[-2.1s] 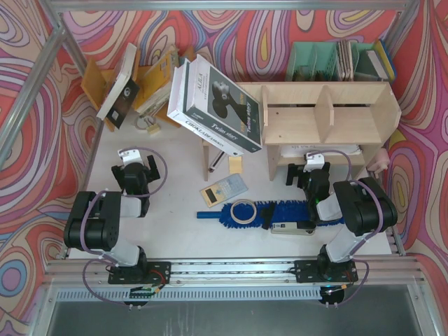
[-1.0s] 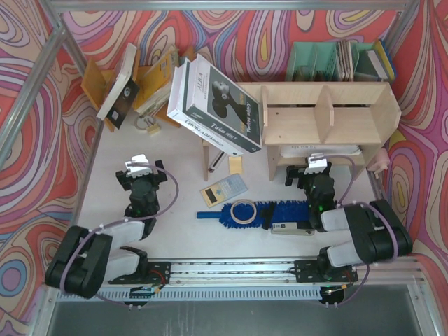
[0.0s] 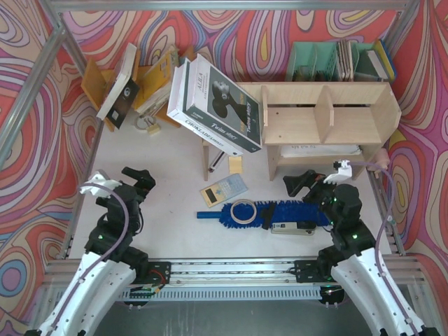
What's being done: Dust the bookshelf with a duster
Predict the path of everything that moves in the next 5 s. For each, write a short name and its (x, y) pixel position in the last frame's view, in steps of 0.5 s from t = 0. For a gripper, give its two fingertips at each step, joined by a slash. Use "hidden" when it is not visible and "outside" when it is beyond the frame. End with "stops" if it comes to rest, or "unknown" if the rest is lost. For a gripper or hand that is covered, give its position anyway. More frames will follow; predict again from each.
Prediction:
robot's left gripper: (129, 188)/(146, 171) (142, 193)/(161, 178) (142, 195)/(162, 181) (143, 198)/(163, 183) stops
robot's right gripper: (285, 177)/(303, 179) (284, 187)/(302, 193) (257, 209)/(278, 212) (258, 215)/(272, 217) (258, 214)/(268, 215) (261, 212)/(269, 213) (263, 212)/(267, 212) (270, 208)/(271, 208) (280, 198)/(281, 198) (286, 191)/(287, 191) (272, 189)/(273, 190)

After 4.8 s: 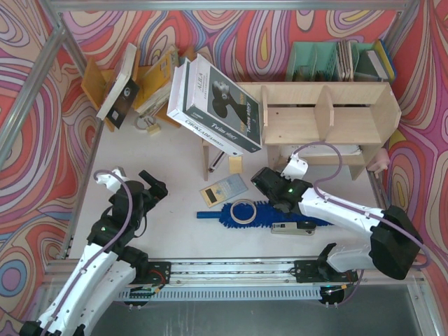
beige tape ring: (243, 211) (243, 211) (243, 211) (243, 211) (243, 211) (242, 211) (242, 211) (241, 211) (232, 213) (209, 218) (187, 223)
robot's left gripper: (144, 198)/(163, 184) (144, 198)/(163, 183) (146, 198)/(164, 184) (147, 202)/(165, 188) (148, 203)/(166, 189) (148, 203)/(166, 189) (148, 203)/(167, 189) (149, 202)/(167, 188) (149, 202)/(167, 188) (139, 204)/(156, 188) (128, 208)/(145, 191)
robot's right gripper: (276, 189)/(277, 189) (266, 188)/(275, 193) (256, 191)/(267, 194) (254, 202)/(261, 204) (253, 209)/(259, 210) (251, 210)/(257, 210) (252, 209)/(254, 209) (253, 205)/(255, 205) (248, 209)/(249, 208) (221, 215)/(223, 214) (197, 216)/(199, 215)

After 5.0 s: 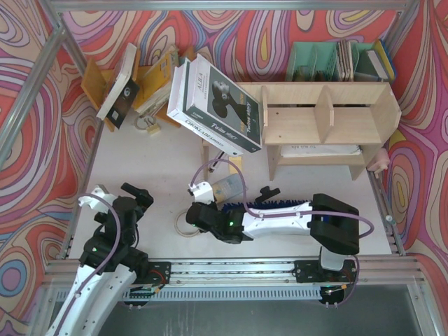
beige tape ring: (187, 223) (179, 223) stops
robot's left gripper: (128, 208)/(145, 191) (127, 210)/(143, 191) (126, 210)/(142, 192) (147, 197)/(165, 183) (168, 189)/(187, 180) (172, 190)/(192, 181) (181, 192)/(200, 185) (184, 193)/(204, 187) (186, 192)/(206, 186) (186, 191)/(206, 185) (191, 188)/(212, 185)
robot's right gripper: (197, 216)/(198, 216) (186, 215)/(188, 214) (179, 217)/(188, 212) (204, 205)/(215, 204) (240, 216)/(253, 222) (252, 218)/(263, 228) (249, 212)/(259, 226) (253, 214)/(261, 226) (255, 215)/(259, 221) (259, 215)/(260, 216) (261, 207)/(262, 209)

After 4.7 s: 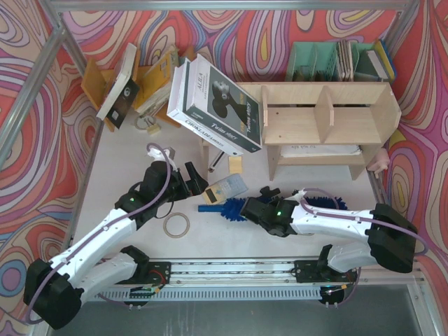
blue fluffy duster: (277, 209) (277, 205) (278, 201) (279, 197) (280, 192) (279, 190) (277, 189) (275, 187) (278, 191) (280, 192) (283, 192)
robot's left gripper: (187, 188)/(207, 183) (199, 188)/(220, 188) (205, 192)/(226, 195) (217, 201)/(235, 207) (217, 201)/(229, 206) (223, 209)/(230, 213) (229, 212)/(235, 217) (230, 213)/(235, 217) (234, 218)/(239, 223) (232, 217)/(238, 224) (230, 209)/(242, 221)
robot's right gripper: (259, 211)/(260, 212) (263, 206)/(264, 207) (265, 204)/(266, 205) (269, 200)/(270, 201) (271, 198)/(272, 199) (275, 195)/(276, 196) (276, 193)/(282, 202) (272, 193)/(282, 210) (268, 190)/(274, 204) (272, 191)/(272, 193) (273, 191)/(274, 193)

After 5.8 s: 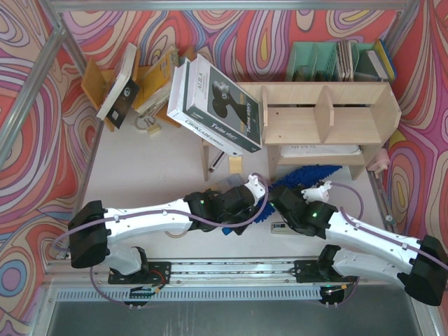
blue fluffy duster: (287, 192) (288, 192) (284, 192) (284, 192) (296, 190) (292, 175) (279, 143) (248, 104) (241, 100) (251, 109) (250, 118)
robot's left gripper: (240, 215)/(248, 225) (243, 219)/(249, 226) (242, 222)/(247, 227) (235, 225)/(240, 231) (241, 227)/(245, 234) (238, 218)/(243, 225) (231, 197)/(237, 201) (217, 180)/(224, 183) (225, 180)/(232, 182) (244, 187)/(251, 188) (254, 196)/(262, 196)
robot's right gripper: (274, 191)/(275, 193) (274, 191)/(275, 193) (274, 188)/(278, 196) (283, 171)/(294, 190) (294, 144)/(316, 158) (308, 123)/(334, 136) (313, 123)/(338, 136) (311, 125)/(335, 139) (308, 127)/(333, 140) (310, 127)/(335, 141) (309, 130)/(335, 144)

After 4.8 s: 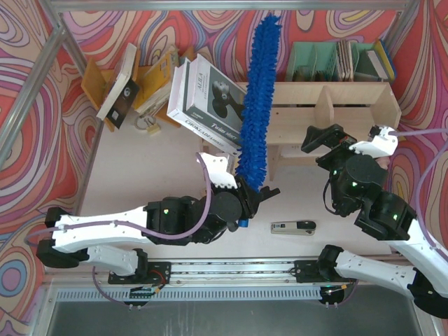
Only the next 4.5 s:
blue fluffy duster: (256, 114) (246, 120) (238, 125) (235, 129) (236, 127) (234, 126) (232, 128) (231, 127) (231, 126) (243, 135)
robot's left gripper: (255, 193)/(263, 193) (253, 197)/(261, 197) (248, 202)/(256, 201) (247, 203)/(255, 202) (249, 203)/(256, 202) (242, 200)/(250, 199) (251, 206)/(259, 205) (246, 207)/(253, 207) (236, 198)/(243, 197) (249, 208)/(257, 208)
robot's right gripper: (312, 127)/(337, 141) (300, 148)/(326, 158) (298, 174)/(324, 179) (293, 171)/(319, 174) (290, 176)/(317, 178) stops

